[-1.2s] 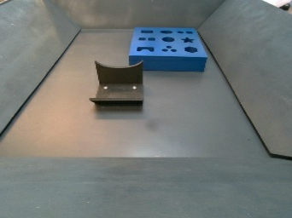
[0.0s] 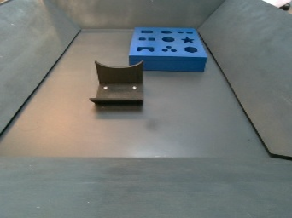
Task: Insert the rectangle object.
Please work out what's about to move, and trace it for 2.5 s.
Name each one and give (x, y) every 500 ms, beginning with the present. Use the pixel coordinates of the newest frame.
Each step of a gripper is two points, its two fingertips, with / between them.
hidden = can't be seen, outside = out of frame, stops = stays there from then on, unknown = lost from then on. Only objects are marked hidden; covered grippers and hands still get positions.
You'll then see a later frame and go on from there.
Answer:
light blue rectangular block: hidden (149, 3) (143, 10) (144, 15) (145, 16) (147, 16)
robot gripper: outside outside (136, 5)/(151, 4) (137, 12)/(152, 11) (138, 13)/(153, 12) (139, 14)/(154, 13)

